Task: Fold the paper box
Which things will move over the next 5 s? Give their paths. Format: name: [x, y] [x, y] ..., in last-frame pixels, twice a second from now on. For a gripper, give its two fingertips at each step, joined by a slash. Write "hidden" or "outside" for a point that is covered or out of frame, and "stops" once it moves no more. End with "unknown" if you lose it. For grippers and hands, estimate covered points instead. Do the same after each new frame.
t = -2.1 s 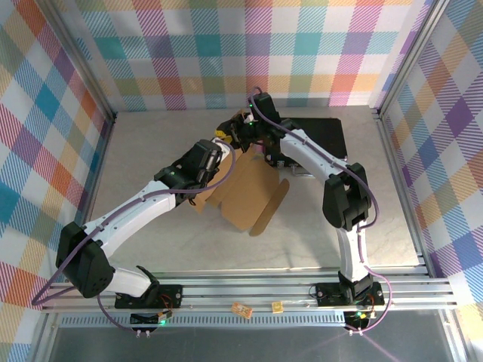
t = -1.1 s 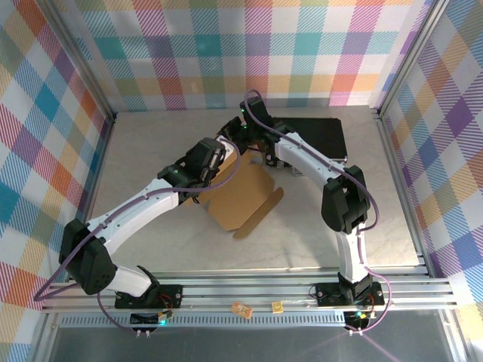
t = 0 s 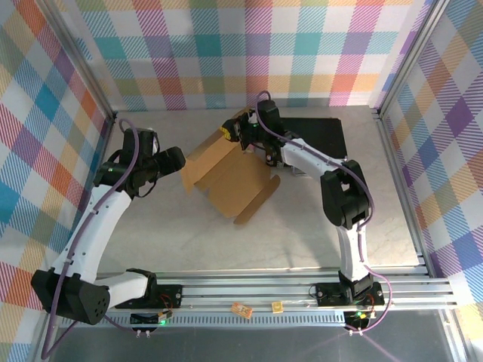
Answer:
brown cardboard box: [231, 166] [232, 168] [235, 167] [237, 167] [239, 168] [240, 168] [240, 169] [240, 169] [236, 170] [230, 169] [231, 168]
robot's left gripper: [158, 166]/[179, 158] [164, 175]/[176, 172] [176, 186]/[181, 185] [187, 179]/[195, 178] [188, 180]/[199, 180] [189, 184]/[200, 186] [178, 177]/[193, 175] [184, 184]/[197, 177] [175, 181]/[187, 174] [170, 176]/[180, 170] [177, 175]/[185, 170]
robot's right gripper: [220, 129]/[220, 129] [213, 134]/[213, 134] [216, 135]/[216, 135] [216, 136]/[216, 136] [216, 137]/[217, 137] [216, 140]/[216, 141] [215, 141]/[215, 141] [215, 141]/[215, 141] [213, 145]/[213, 145] [213, 139]/[213, 139] [213, 139]/[213, 139]

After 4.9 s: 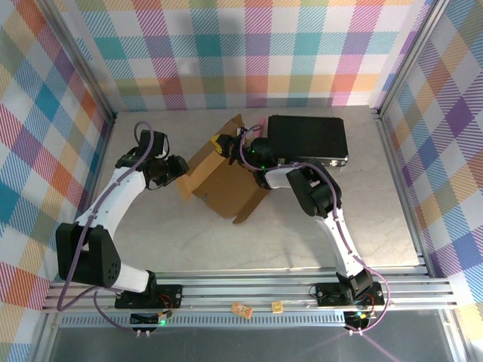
brown cardboard box: [230, 168] [234, 166] [236, 165] [238, 165] [239, 165] [239, 165] [239, 165] [238, 165] [236, 167] [235, 173] [233, 180]
robot's left gripper: [174, 175]/[184, 169] [186, 174]/[192, 169] [189, 170]/[189, 170] [189, 167]/[189, 167] [191, 164]/[191, 163] [191, 164]/[191, 164] [191, 163]/[191, 163] [190, 164]/[191, 164] [182, 163]/[183, 163] [181, 163]/[187, 163] [178, 153]/[192, 149]
robot's right gripper: [213, 139]/[213, 139] [214, 139]/[214, 139] [216, 137]/[216, 137] [220, 135]/[221, 142] [227, 133]/[228, 138] [229, 122]/[230, 127] [226, 128]/[228, 137] [219, 134]/[220, 137] [216, 140]/[216, 140] [228, 151]/[228, 151] [237, 144]/[237, 144]

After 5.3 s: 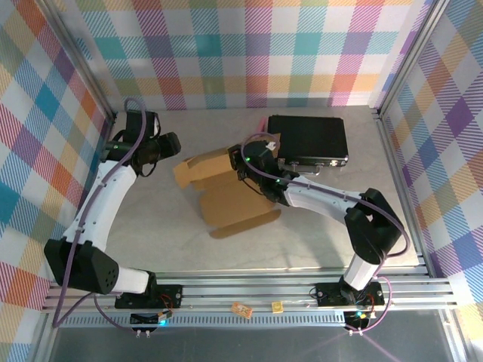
brown cardboard box: [232, 183] [250, 186] [268, 188] [269, 187] [269, 187] [269, 188] [272, 189] [275, 189] [280, 188] [283, 187] [285, 186]
robot's left gripper: [157, 149]/[173, 144] [168, 153]/[176, 150] [205, 177]/[211, 176] [214, 175]/[221, 175] [196, 160]/[210, 157] [215, 166]/[226, 164] [220, 171]/[229, 170] [224, 174]/[230, 173] [229, 174]/[229, 174] [228, 170]/[232, 169] [233, 167]/[236, 167]
robot's right gripper: [230, 150]/[230, 150] [257, 156]/[257, 156] [263, 153]/[263, 153] [264, 150]/[264, 150] [264, 150]/[264, 150] [263, 152]/[263, 152] [262, 154]/[262, 154] [262, 155]/[262, 155] [264, 152]/[264, 152] [265, 152]/[265, 152] [271, 150]/[271, 150]

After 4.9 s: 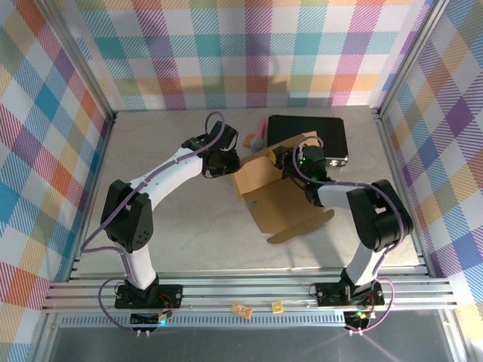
brown cardboard box: [285, 186] [286, 187] [288, 185] [289, 185] [291, 190] [293, 190] [292, 191] [291, 193] stops
robot's left gripper: [232, 169]/[235, 168] [235, 168]/[237, 167] [240, 167]/[241, 167] [246, 166]/[249, 165] [251, 172]/[259, 168] [254, 173]/[260, 171] [253, 173]/[266, 171] [252, 178]/[263, 178] [253, 182]/[265, 182] [247, 185]/[261, 185] [231, 187]/[237, 187]
robot's right gripper: [270, 150]/[270, 150] [272, 151]/[272, 151] [273, 148]/[273, 149] [273, 149]/[273, 149] [276, 154]/[276, 154] [275, 153]/[275, 153] [275, 154]/[275, 154] [272, 156]/[272, 156] [272, 159]/[272, 159] [275, 163]/[274, 163] [274, 163]/[274, 163]

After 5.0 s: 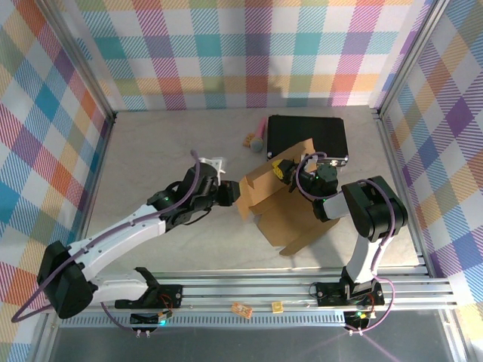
robot's left gripper: [232, 187]/[238, 187] [228, 203]/[234, 203] [243, 201]/[255, 203] [243, 197]/[257, 200] [245, 196]/[260, 199] [250, 194]/[264, 196] [241, 189]/[256, 192] [221, 199]/[230, 199] [239, 189]/[250, 191] [243, 188]/[256, 189] [246, 190]/[259, 191]

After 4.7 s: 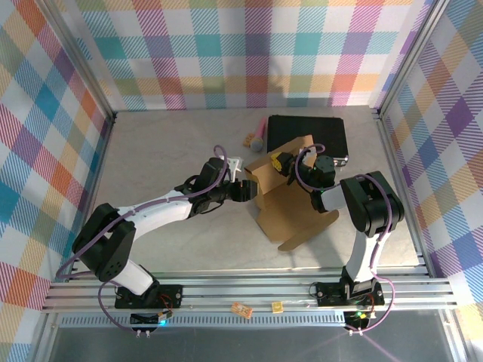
brown cardboard box: [291, 192] [291, 190] [291, 189] [292, 187] [293, 185] [295, 183] [296, 181] [297, 181] [285, 186] [265, 192] [258, 197]
robot's left gripper: [244, 186]/[257, 188] [247, 189]/[260, 191] [250, 185]/[261, 187] [250, 184]/[259, 185] [252, 179]/[258, 179] [255, 175]/[258, 176] [258, 171]/[259, 171] [258, 170]/[259, 170] [253, 173]/[253, 173] [225, 183]/[226, 183] [220, 187]/[220, 187]
robot's right gripper: [273, 156]/[273, 156] [273, 155]/[273, 155] [273, 154]/[273, 154] [274, 155]/[274, 155] [277, 152]/[277, 152] [280, 149]/[280, 149] [283, 148]/[283, 148] [285, 148]/[285, 148] [293, 128]/[296, 141] [299, 160]/[311, 168] [293, 184]/[304, 189]

